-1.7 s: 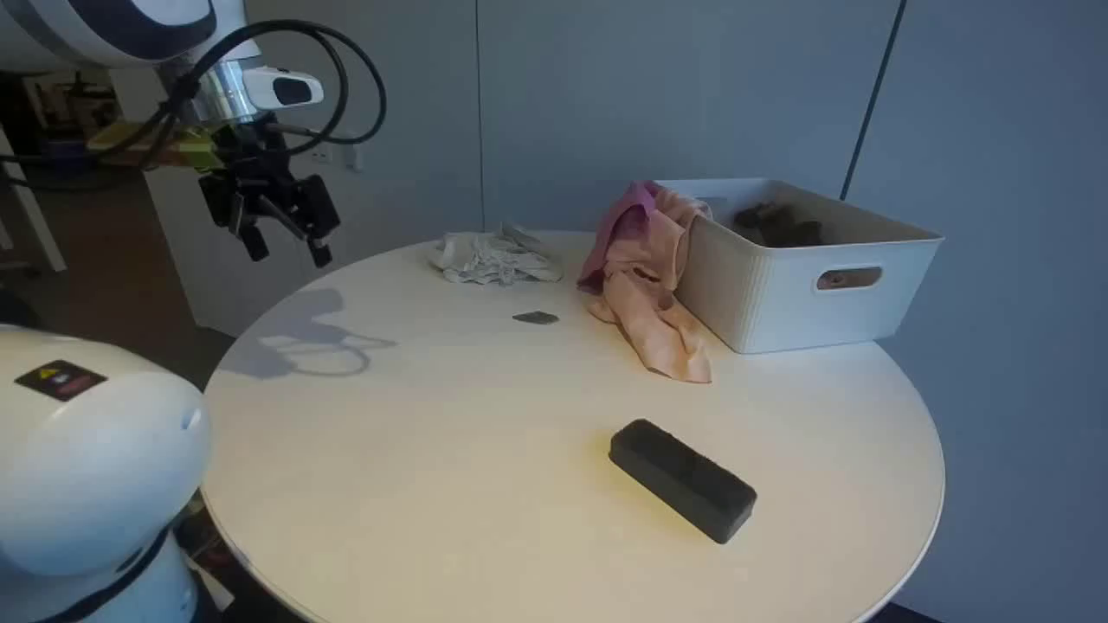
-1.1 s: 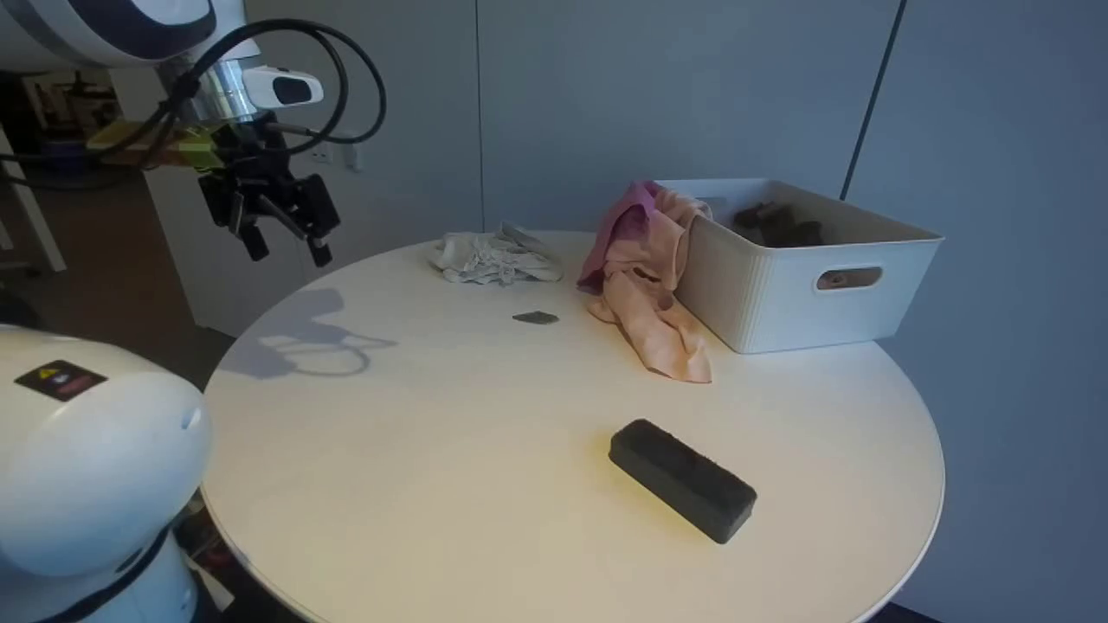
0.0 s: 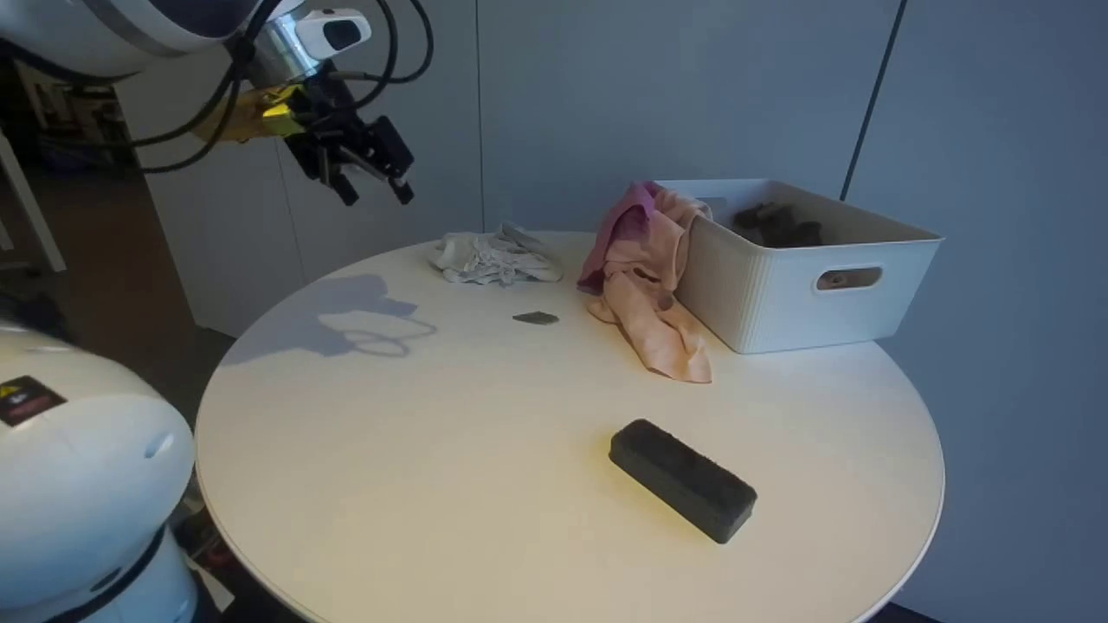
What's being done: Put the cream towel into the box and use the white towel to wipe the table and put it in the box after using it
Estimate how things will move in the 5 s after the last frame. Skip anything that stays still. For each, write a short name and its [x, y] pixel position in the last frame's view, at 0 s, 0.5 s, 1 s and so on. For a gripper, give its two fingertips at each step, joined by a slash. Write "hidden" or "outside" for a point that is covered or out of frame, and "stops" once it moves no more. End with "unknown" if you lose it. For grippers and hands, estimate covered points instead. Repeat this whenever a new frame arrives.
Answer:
cream and magenta towel: [646, 277] [646, 277] [646, 277] [647, 278] [649, 281] [648, 276] [642, 271] [613, 250] [572, 182] [562, 85] [709, 52]
gripper: [409, 199]/[357, 202] [537, 195]/[493, 196] [579, 217]/[542, 219] [622, 226]/[588, 224] [642, 258]/[610, 254] [632, 254]/[618, 252] [627, 239]/[623, 239] [569, 238]/[565, 238] [520, 143]/[516, 145] outside outside

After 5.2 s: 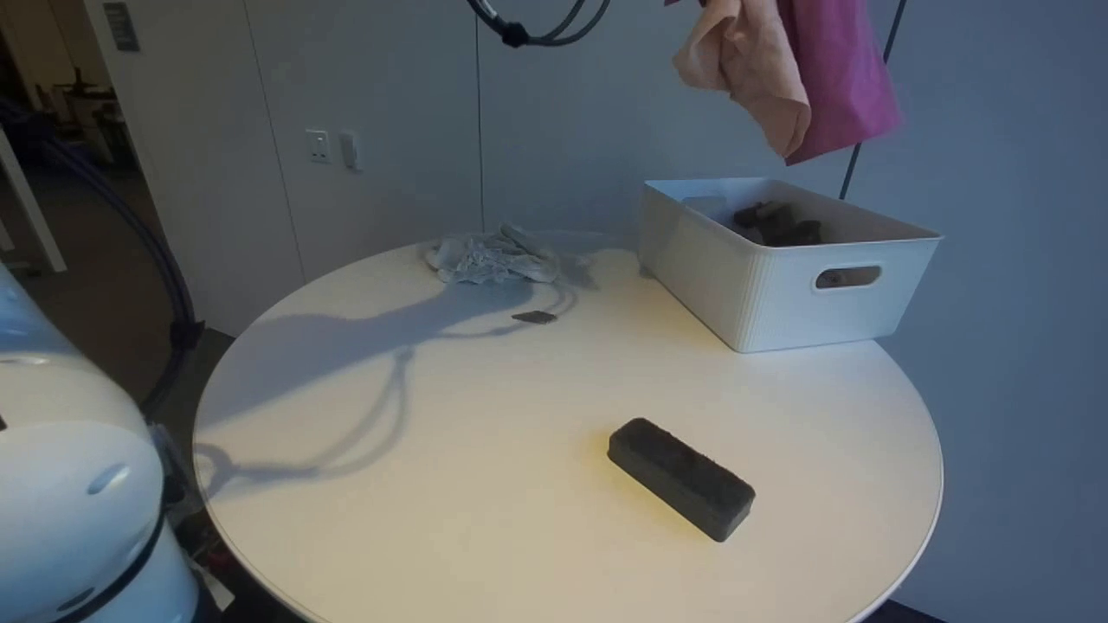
cream and magenta towel: [796, 52] [773, 84] [749, 116] [729, 149] [722, 185] [738, 211] stops
gripper: outside [724, 112]/[719, 116] [732, 119]/[728, 122] [718, 64]/[715, 68] [724, 83]/[709, 95] [696, 100]/[659, 117] [577, 162]/[536, 164] [462, 224]/[418, 215] [465, 265]/[416, 267] [476, 258]/[428, 270] [497, 231]/[455, 252]

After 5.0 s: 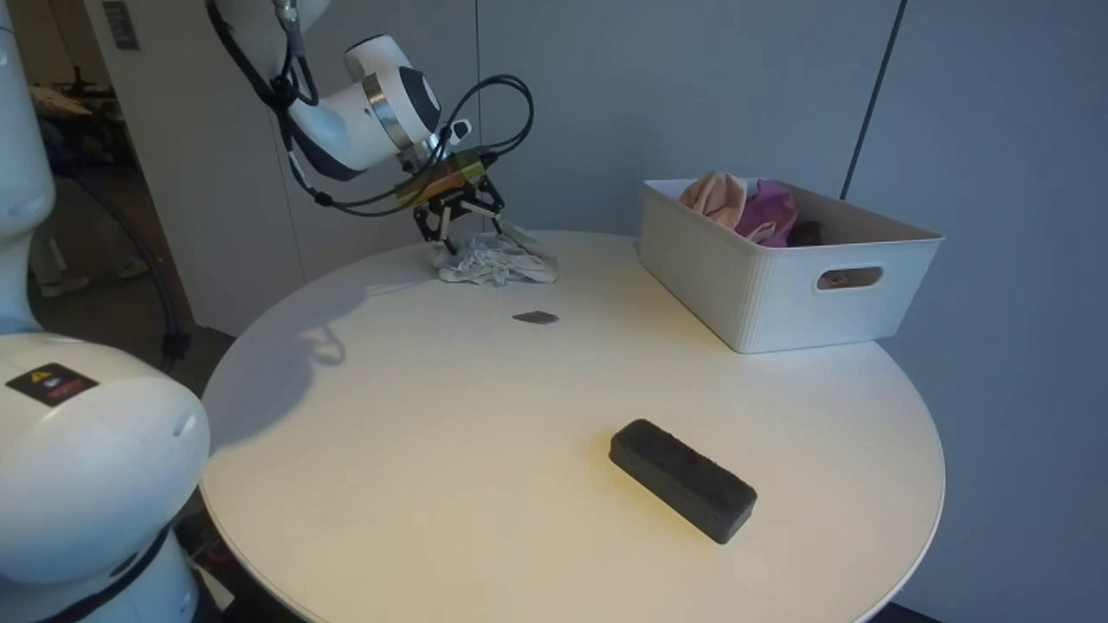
white towel: [495, 258] [502, 259] [508, 259] [523, 276] [545, 303] [539, 332] [514, 329] [553, 329] stops
gripper: [497, 231]/[455, 252] [506, 256]/[470, 268] [490, 260]/[476, 263] [523, 240]/[517, 241] [541, 258]/[535, 258] [508, 314]/[502, 313] [492, 305]/[487, 302] [533, 316]/[527, 314] [564, 302]/[559, 301] [544, 308]/[538, 306] [493, 312]/[488, 310]

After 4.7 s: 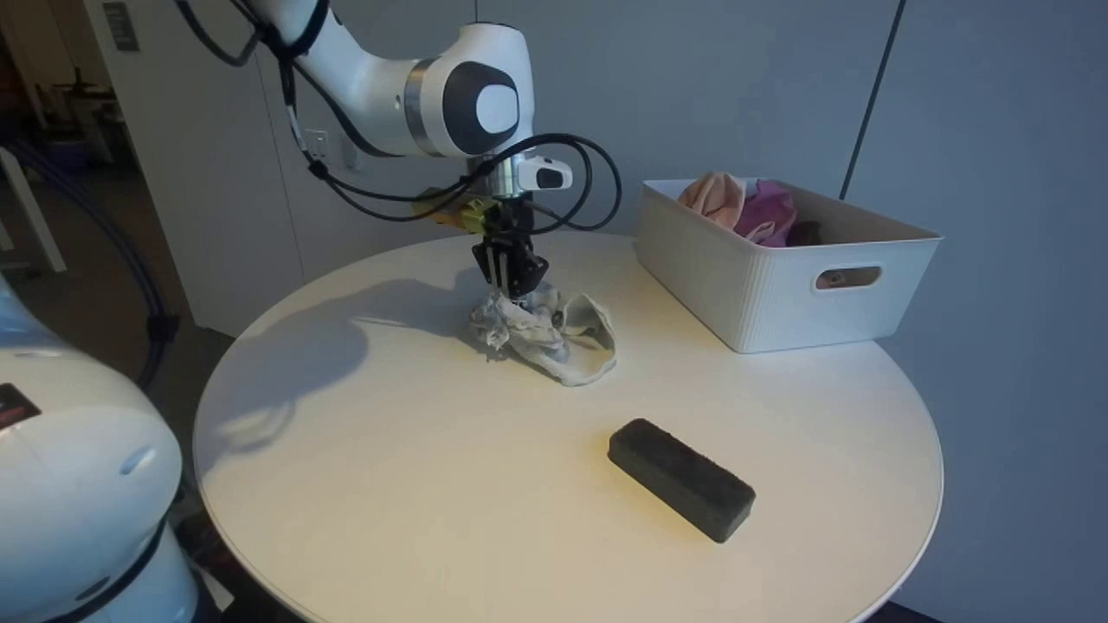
white towel: [547, 334] [549, 323] [559, 314] [577, 313] [529, 320] [491, 313] [511, 256] [581, 152] [672, 104] [727, 90] [743, 120]
gripper: [517, 315]/[512, 313] [494, 307]/[489, 305] [553, 278]/[548, 277] [555, 296]/[551, 295] [495, 298]/[491, 295] [460, 300]/[456, 297] [499, 203]/[493, 203] [585, 84]/[579, 86] [682, 39]/[676, 43] [749, 11]/[744, 17] [755, 55]/[751, 60]

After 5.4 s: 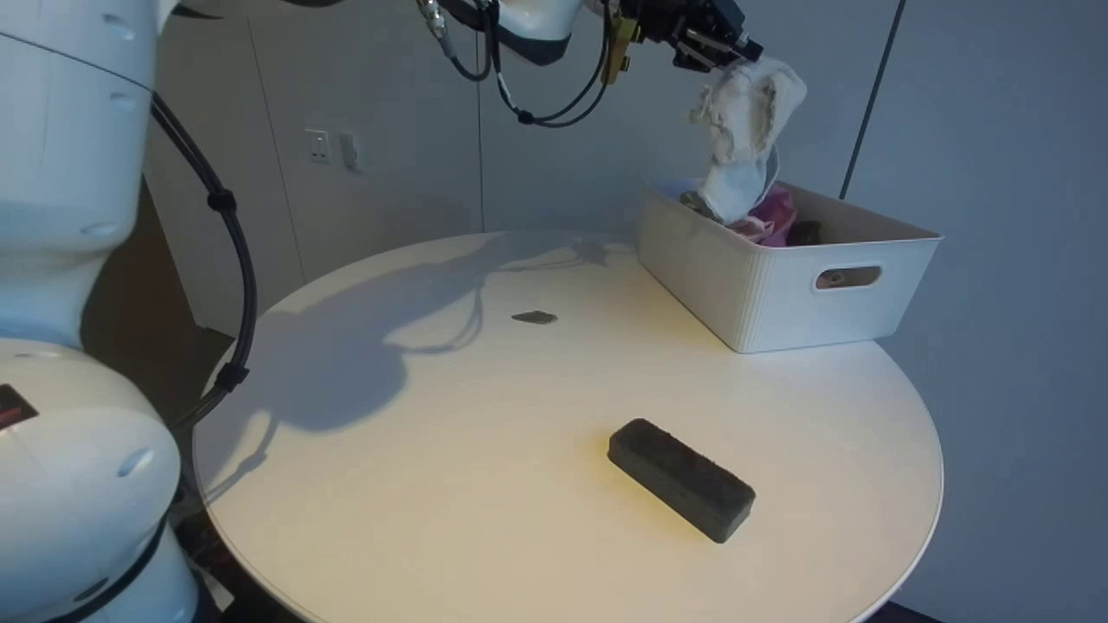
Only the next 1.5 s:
white towel: [744, 135] [760, 229] stops
gripper: [760, 52]/[748, 66] [727, 67]/[698, 89] [631, 81]/[597, 90] [536, 149]/[499, 142]

